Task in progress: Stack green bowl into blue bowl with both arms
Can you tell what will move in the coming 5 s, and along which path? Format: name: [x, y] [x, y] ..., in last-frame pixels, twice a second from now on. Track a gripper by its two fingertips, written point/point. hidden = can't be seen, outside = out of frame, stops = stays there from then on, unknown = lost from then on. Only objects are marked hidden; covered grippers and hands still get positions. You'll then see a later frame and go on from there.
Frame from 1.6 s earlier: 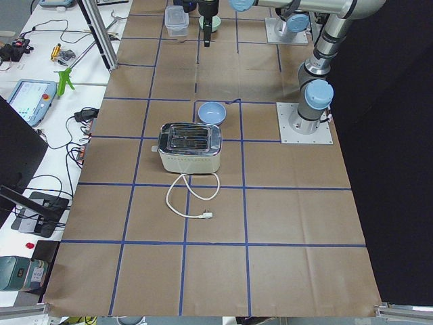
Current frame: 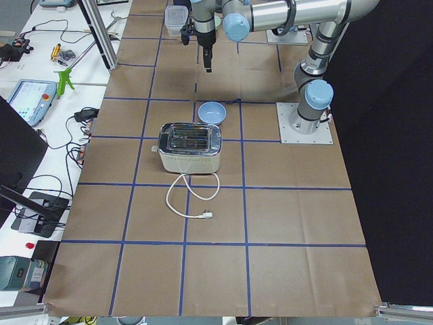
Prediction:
blue bowl: [212, 113] [212, 113] [212, 113] [212, 113] [210, 109] [199, 87] [197, 75] [198, 65] stops
green bowl: [210, 23] [210, 23] [210, 23] [210, 23] [210, 23] hidden hidden hidden hidden hidden [196, 28]
right gripper: [209, 72]/[208, 69] [212, 91]/[212, 88] [214, 105]/[214, 101] [213, 105]/[213, 102] [210, 101]/[210, 99] [201, 80]/[201, 77] [200, 68]/[200, 66] [201, 58]/[201, 56] [199, 55]/[199, 52] [197, 50]/[197, 47] [207, 46]/[207, 42]
left gripper: outside outside outside outside [214, 20]/[214, 17] [213, 14]/[213, 12] [213, 12]/[213, 10] [212, 9]/[212, 7] [210, 9]/[210, 7] [207, 11]/[207, 9] [202, 20]/[202, 18]

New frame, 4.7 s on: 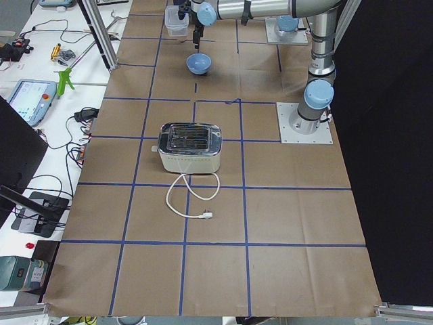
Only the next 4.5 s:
green bowl: hidden [196, 28] [195, 44] [197, 54] [197, 57] [198, 59] stops
right gripper: [196, 49]/[196, 45] [211, 44]/[211, 41] stops
left gripper: [206, 12]/[206, 10] [200, 23]/[200, 21] [199, 40]/[199, 37] [200, 50]/[200, 47] [198, 42]/[198, 39] [196, 31]/[196, 29] [193, 21]/[193, 18] outside outside outside

